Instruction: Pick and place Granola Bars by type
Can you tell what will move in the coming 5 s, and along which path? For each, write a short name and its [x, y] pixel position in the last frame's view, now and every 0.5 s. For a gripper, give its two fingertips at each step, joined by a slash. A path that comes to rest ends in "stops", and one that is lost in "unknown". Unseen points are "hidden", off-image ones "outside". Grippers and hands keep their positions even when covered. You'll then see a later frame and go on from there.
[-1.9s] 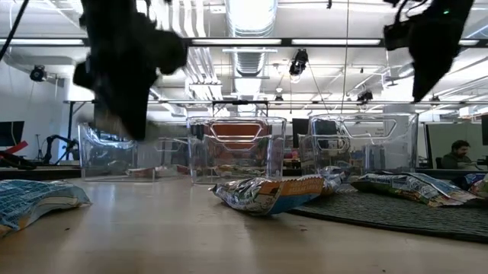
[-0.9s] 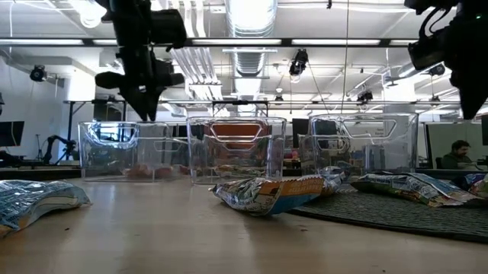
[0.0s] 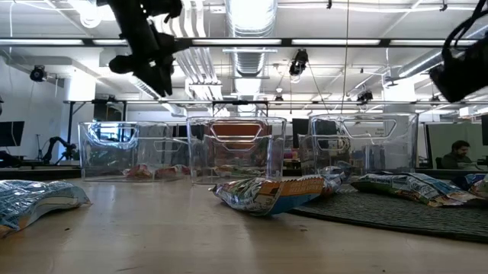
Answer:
light blue and orange granola bar: hidden hidden hidden [276, 28] [220, 20] [205, 22] [202, 30] [209, 60] [215, 91] [220, 121] [222, 149]
robot's left gripper: [163, 93]/[168, 92] [157, 70]/[162, 67] [173, 48]/[177, 43] [205, 23]/[206, 13] [204, 25]/[205, 7] [202, 34]/[205, 16] [203, 39]/[207, 22] [205, 40]/[209, 26] [200, 52]/[204, 39] [178, 57]/[183, 49] [210, 78]/[216, 72]
robot's right gripper: outside outside [380, 54]/[382, 58] [272, 27]/[273, 31] [211, 21]/[212, 24] [199, 11]/[200, 15] [196, 14]/[197, 18] [195, 14]/[197, 22] outside/[220, 20] [297, 15]/[315, 34] [310, 37]/[326, 52]

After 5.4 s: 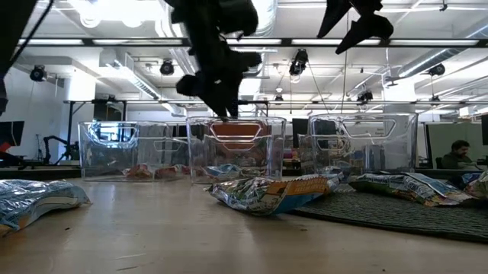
light blue and orange granola bar: [224, 172] [224, 172] [224, 173] [223, 173] [222, 173] [220, 157] [216, 117] [195, 99] [162, 97] [146, 158] [143, 170]
robot's left gripper: [225, 121]/[232, 119] [217, 160]/[226, 160] [224, 160]/[232, 160] [225, 150]/[236, 151] [220, 166]/[235, 167] [216, 177]/[226, 179] [232, 135]/[236, 136] [188, 101]/[192, 102] [156, 126]/[161, 126] [154, 113]/[165, 112] [130, 76]/[128, 70]
robot's right gripper: [318, 40]/[335, 54] [324, 41]/[339, 53] [327, 43]/[341, 54] [327, 43]/[339, 54] [328, 42]/[339, 54] [328, 42]/[339, 54] [328, 42]/[338, 53] [328, 42]/[338, 53] [324, 43]/[335, 53] [324, 39]/[334, 52] [327, 46]/[336, 60]

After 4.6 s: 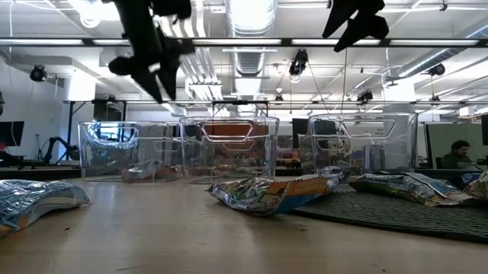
dark purple granola bar: [467, 183] [467, 183] [467, 183] [468, 183] [469, 182] [460, 164] [411, 80] [376, 98] [358, 155] [353, 170] [353, 170]
robot's left gripper: [161, 101]/[171, 99] [111, 76]/[107, 68] [97, 102]/[96, 98] [91, 132]/[86, 131] [90, 137]/[80, 138] [91, 137]/[81, 139] [98, 134]/[90, 136] [82, 147]/[84, 145] [60, 151]/[68, 146] [54, 148]/[64, 140] outside
robot's right gripper: [324, 39]/[334, 52] [332, 49]/[340, 65] [412, 54]/[419, 77] outside outside outside [435, 106]/[439, 108] [365, 84]/[369, 85] [348, 97]/[367, 103] [346, 93]/[364, 100] [335, 86]/[349, 94]

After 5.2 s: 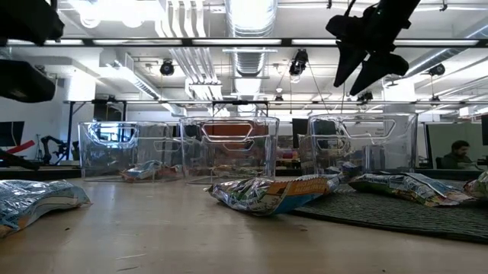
robot's left gripper: outside outside outside outside outside [143, 83]/[143, 83] [32, 109]/[30, 108] outside outside outside outside
robot's right gripper: [335, 87]/[350, 95] [340, 93]/[354, 101] [342, 97]/[357, 105] [342, 97]/[356, 104] [332, 89]/[347, 97] [319, 60]/[333, 70] [330, 77]/[344, 85] [333, 82]/[347, 89] stops

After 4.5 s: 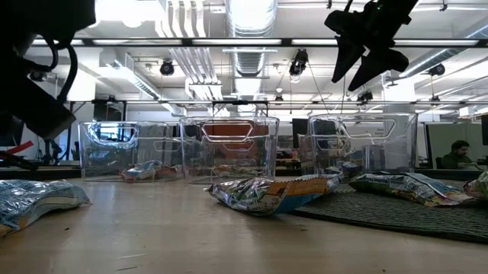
blue granola bar: hidden hidden hidden [212, 13] [260, 16] [308, 19] [319, 21] [321, 22] [323, 23] [326, 26] [333, 42]
robot's left gripper: outside outside [50, 131]/[49, 129] [242, 4]/outside [308, 29]/[309, 24] [311, 18]/[312, 13] [311, 15]/[312, 10] [315, 17]/[316, 12] [315, 21]/[315, 16] [315, 23]/[315, 18] [291, 45]/[296, 32]
robot's right gripper: [333, 83]/[348, 91] [334, 83]/[348, 91] [333, 82]/[348, 90] [343, 58]/[357, 69] [356, 43]/[370, 56] [338, 13]/[345, 33] [321, 5]/[334, 38] [310, 8]/[324, 42] [306, 17]/[317, 40] [311, 25]/[316, 36] [322, 34]/[328, 43]

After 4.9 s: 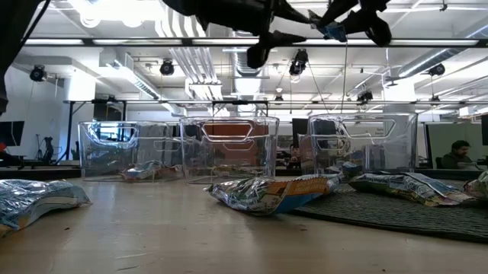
blue granola bar: [329, 27] [350, 100] [371, 174] stops
green and blue granola bar: [411, 189] [411, 189] [411, 189] [411, 189] [411, 189] [411, 189] [414, 185] [406, 185] hidden hidden [230, 81]
robot's left gripper: [302, 37]/[306, 24] [236, 67]/[244, 59] [179, 74]/[187, 64] [142, 78]/[147, 65] [100, 83]/[98, 67] [73, 109]/[67, 96] [66, 115]/[56, 104] [54, 122]/[42, 112] [54, 121]/[41, 112] [59, 118]/[47, 109] [81, 114]/[75, 107]
robot's right gripper: [317, 29]/[322, 38] [339, 79]/[349, 87] [327, 89]/[341, 99] [313, 47]/[322, 64] [357, 57]/[365, 83] [405, 120]/[427, 134] [385, 181]/[411, 182] [382, 192]/[409, 193] [324, 87]/[332, 92] outside [222, 50]/[224, 56]

